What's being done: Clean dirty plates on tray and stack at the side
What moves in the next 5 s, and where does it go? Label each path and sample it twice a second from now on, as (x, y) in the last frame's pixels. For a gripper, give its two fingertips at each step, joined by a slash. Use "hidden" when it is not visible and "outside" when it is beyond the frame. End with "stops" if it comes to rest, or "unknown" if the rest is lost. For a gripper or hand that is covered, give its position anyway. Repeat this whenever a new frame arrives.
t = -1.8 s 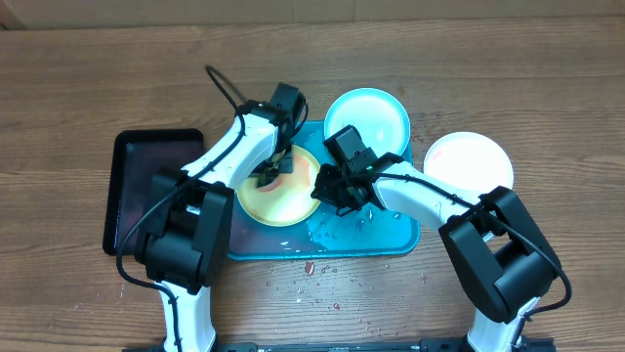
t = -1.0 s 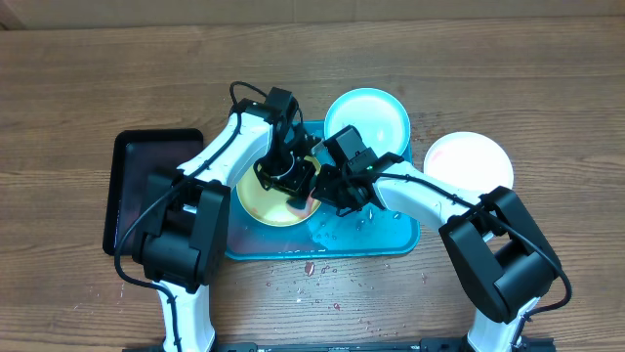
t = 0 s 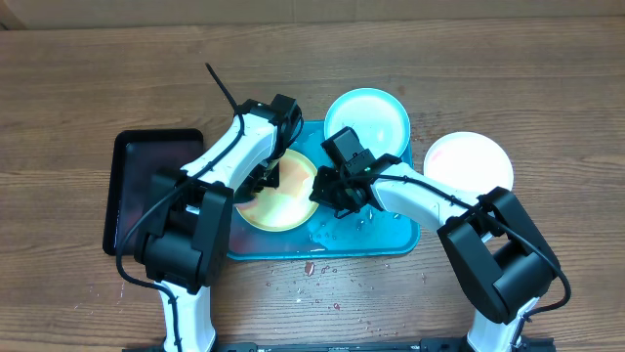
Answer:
yellow plate: (276, 190) (279, 185) (280, 184) (280, 185) (280, 185) (280, 186) (279, 187) (280, 189) (281, 190) (289, 197) (310, 185)
pink and dark sponge: (245, 197) (278, 190) (290, 190) (288, 196) (281, 185) (269, 188) (258, 195) (258, 198) (261, 184) (262, 120) (258, 139)
robot's left gripper: (241, 190)/(241, 190) (290, 192)/(291, 192) (253, 178)/(254, 178) (283, 185)/(283, 185) (290, 175)/(290, 175) (252, 179)/(252, 179) (259, 186)/(260, 186) (260, 190)/(260, 191) (267, 192)/(267, 192) (259, 102)/(260, 101) (256, 123)/(257, 123)
robot's right gripper: (320, 197)/(320, 197) (322, 197)/(322, 197) (322, 195)/(322, 195) (323, 196)/(323, 196) (322, 195)/(322, 195) (322, 195)/(322, 195) (322, 196)/(322, 196) (323, 196)/(323, 196) (323, 197)/(323, 197) (333, 204)/(333, 204) (361, 196)/(361, 196)

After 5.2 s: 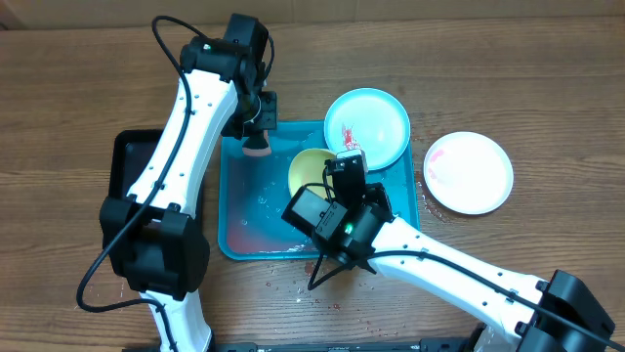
yellow plate: (318, 181) (330, 158) (328, 145) (364, 141) (400, 137) (490, 152) (474, 168) (461, 165) stops
pink and dark sponge: (257, 147) (257, 153) (239, 141) stops
robot's left gripper: (258, 132)/(258, 132) (258, 139)/(259, 139) (241, 125)/(241, 125) (233, 123)/(233, 123) stops
robot's right gripper: (371, 189)/(371, 189) (377, 169)/(377, 169) (374, 163)/(374, 163) (379, 179)/(379, 179) (444, 156)/(444, 156) (523, 183)/(523, 183) (508, 193)/(510, 195) (476, 175)/(488, 186) (447, 152)/(454, 157) (399, 156)/(407, 161) (394, 158)/(400, 162)

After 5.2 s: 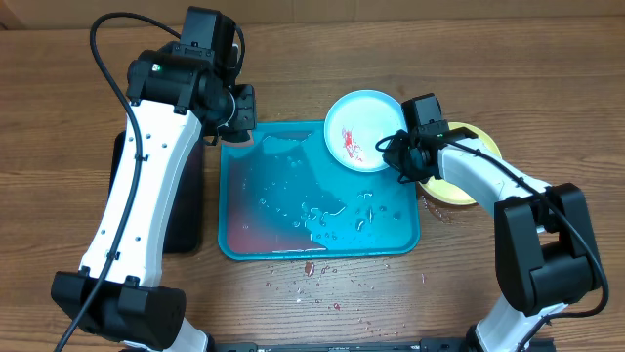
light blue plate: (366, 131) (335, 175) (328, 183) (321, 191) (312, 192) (313, 185) (297, 167) (295, 167) stops
pink and dark sponge: (237, 138) (237, 138) (238, 137) (238, 136) (238, 136) (238, 136) (238, 137) (238, 138) (238, 139) (238, 141) (253, 166)
robot's left gripper: (237, 122)/(237, 122) (237, 122)/(238, 122) (237, 122)/(238, 122) (237, 121)/(238, 121) (238, 120)/(238, 120) (238, 120)/(238, 120) (237, 121)/(238, 121) (237, 121)/(238, 121) (237, 120)/(238, 120) (240, 127)/(240, 127) (264, 155)/(265, 155)
robot's right gripper: (395, 160)/(398, 162) (372, 196)/(372, 196) (350, 186)/(365, 187) (343, 167)/(356, 162) (351, 172)/(351, 172) (358, 188)/(358, 188) (333, 176)/(342, 179) (340, 167)/(342, 167) (334, 170)/(343, 172) (334, 176)/(334, 176) (332, 182)/(332, 182)

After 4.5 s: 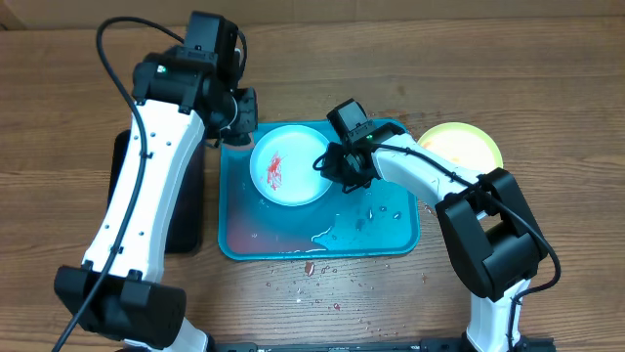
light blue plate: (292, 165) (291, 168) (291, 170) (289, 170) (287, 169) (286, 175) stops
pink and dark sponge: (238, 141) (253, 166) (265, 184) (265, 176) (266, 169) (270, 191) (290, 175) (296, 171) (297, 173) (299, 176) (303, 182)
robot's left gripper: (240, 127)/(240, 127) (264, 155)/(265, 155) (269, 176)/(269, 176) (303, 178)/(304, 178) (263, 154)/(263, 154) (268, 187)/(268, 187) (298, 159)/(298, 159) (243, 171)/(244, 171) (288, 176)/(288, 176) (309, 170)/(309, 170) (306, 171)/(306, 171)
robot's right gripper: (334, 176)/(334, 176) (332, 182)/(332, 182) (332, 183)/(332, 183) (333, 184)/(333, 184) (330, 183)/(331, 183) (329, 188)/(329, 188) stops

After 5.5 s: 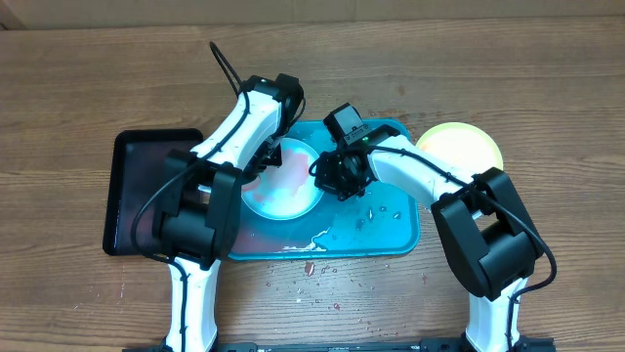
light blue plate: (281, 179) (282, 180) (281, 179) (282, 180) (281, 179) (282, 179) (282, 179) (286, 181) (297, 182) (319, 173) (347, 165)
pink and dark sponge: (248, 181) (282, 185) (273, 179) (272, 188) (285, 177) (269, 185) (280, 191) (258, 183) (260, 156) (251, 153) (246, 169)
robot's left gripper: (239, 170)/(239, 170) (286, 179)/(286, 179) (269, 169)/(269, 169) (278, 181)/(278, 182) (279, 166)/(279, 167) (268, 188)/(268, 188) (284, 170)/(284, 170) (255, 193)/(256, 193) (267, 134)/(267, 134) (255, 134)/(256, 134) (239, 151)/(240, 151)
robot's right gripper: (325, 189)/(325, 189) (325, 189)/(325, 189) (325, 189)/(325, 189) (325, 189)/(325, 189) (325, 189)/(325, 189) (325, 189)/(325, 189) (325, 188)/(325, 188) (325, 189)/(325, 189) (330, 196)/(330, 196) (367, 181)/(367, 181) (402, 174)/(402, 174)

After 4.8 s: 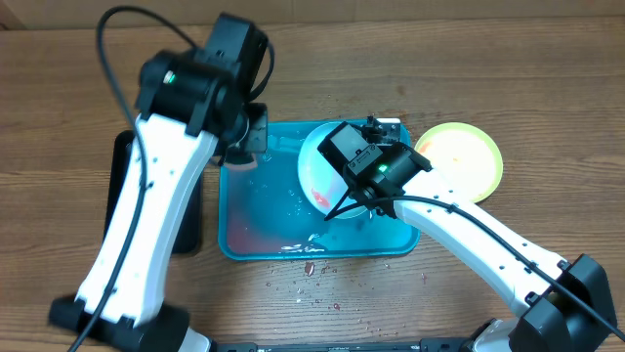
light blue plate: (339, 170) (359, 156) (350, 162) (340, 168) (330, 183) (334, 193) (334, 193) (338, 199) (329, 197) (320, 195) (311, 193)
pink and dark sponge: (240, 160) (256, 181) (253, 179) (250, 177) (248, 176) (248, 176) (257, 172) (263, 177) (273, 183) (284, 190) (295, 197)
robot's left gripper: (239, 142)/(239, 142) (253, 164)/(253, 164) (248, 160)/(249, 160) (243, 159)/(244, 159) (243, 160)/(244, 160) (243, 160)/(244, 160) (253, 156)/(253, 155) (260, 163)/(261, 163) (269, 164)/(269, 164) (281, 184)/(282, 184) (300, 190)/(300, 190)
robot's right gripper: (385, 176)/(385, 176) (411, 173)/(411, 173) (427, 171)/(427, 171) (398, 170)/(398, 170) (364, 203)/(369, 206) (353, 185)/(372, 191) (374, 189)/(386, 189) (380, 200)/(380, 200) (348, 201)/(348, 201) stops

